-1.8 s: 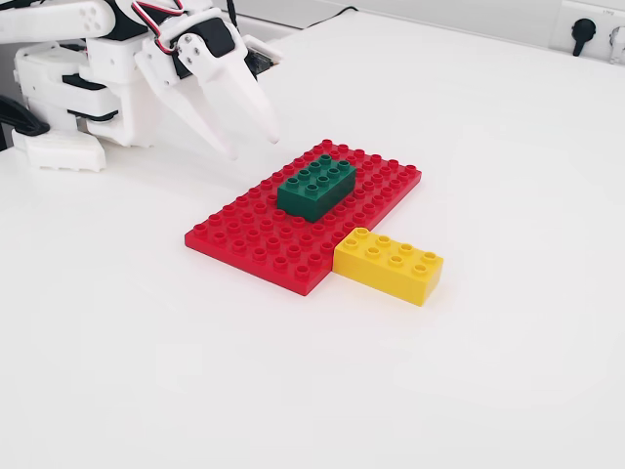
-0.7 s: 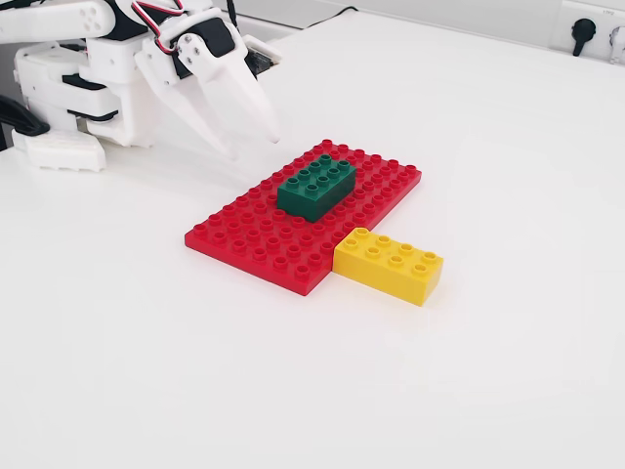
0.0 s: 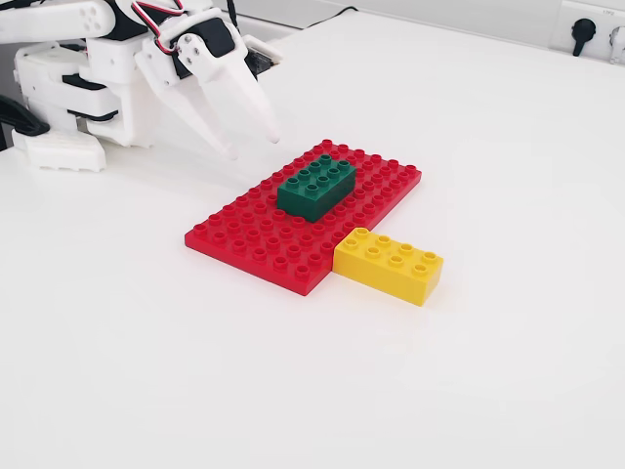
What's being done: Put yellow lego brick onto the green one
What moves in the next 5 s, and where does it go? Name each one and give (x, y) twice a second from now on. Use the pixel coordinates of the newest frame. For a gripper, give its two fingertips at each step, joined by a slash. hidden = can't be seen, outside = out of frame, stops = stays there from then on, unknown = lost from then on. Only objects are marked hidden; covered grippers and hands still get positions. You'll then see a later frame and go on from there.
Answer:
white robot gripper: (233, 158)/(275, 142) (233, 156)/(275, 139) (233, 154)/(275, 136) (232, 152)/(274, 133) (248, 106)/(324, 83) (293, 114)/(388, 101) (333, 167)/(420, 153) (348, 201)/(420, 178) (353, 217)/(416, 187) (354, 240)/(410, 202) (346, 274)/(399, 234)

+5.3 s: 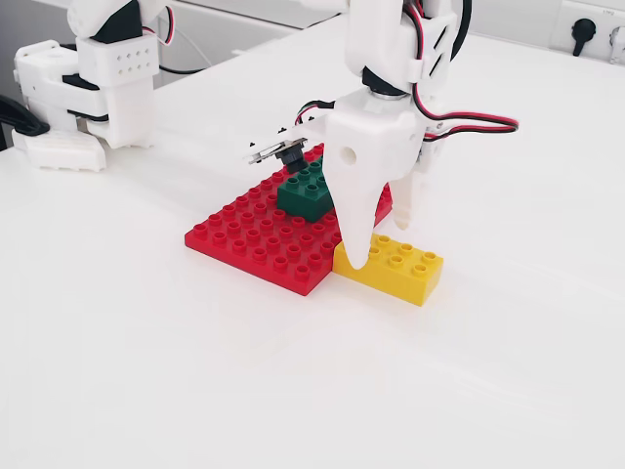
yellow lego brick: (388, 266) (384, 274) (382, 282) (387, 285) (397, 255) (383, 201) (361, 144) (340, 87) (315, 106) (307, 120) (310, 129)
white robot gripper: (358, 268)/(403, 228) (330, 298)/(375, 243) (332, 297)/(369, 252) (336, 295)/(381, 254) (361, 253)/(424, 240) (360, 195)/(424, 199) (343, 136)/(403, 147) (326, 78)/(382, 95) (309, 99)/(356, 119) (304, 113)/(348, 134) (308, 121)/(352, 142)

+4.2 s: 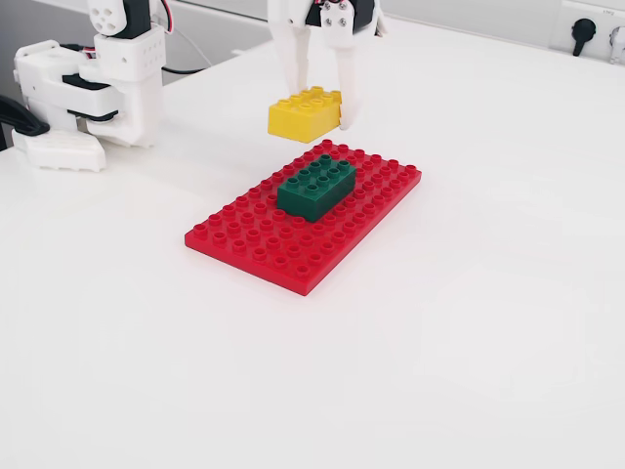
yellow lego brick: (306, 114) (308, 123) (311, 132) (313, 142) (313, 153) (320, 157) stops
white robot gripper: (302, 107)/(346, 129) (306, 116)/(350, 137) (310, 124)/(353, 145) (313, 133)/(356, 154) (312, 144)/(355, 164) (315, 148)/(360, 167) (315, 149)/(359, 167) stops

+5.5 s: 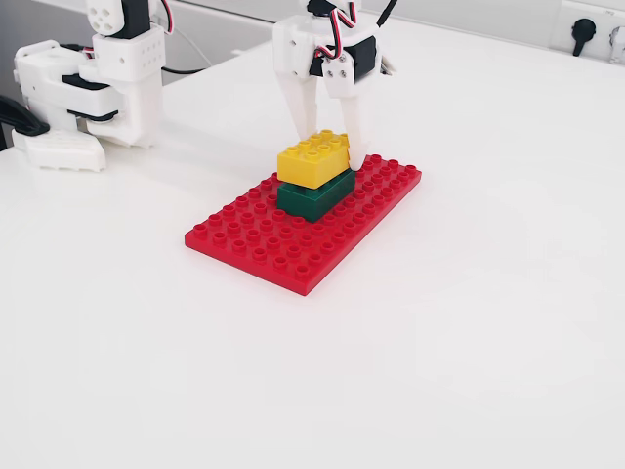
white robot gripper: (311, 149)/(355, 170) (311, 149)/(355, 170) (311, 148)/(356, 168) (311, 148)/(356, 167) (311, 149)/(356, 169) (306, 152)/(365, 174) (301, 155)/(377, 178) (296, 129)/(377, 141) (279, 62)/(347, 52) (250, 93)/(269, 87) (234, 134)/(241, 131)

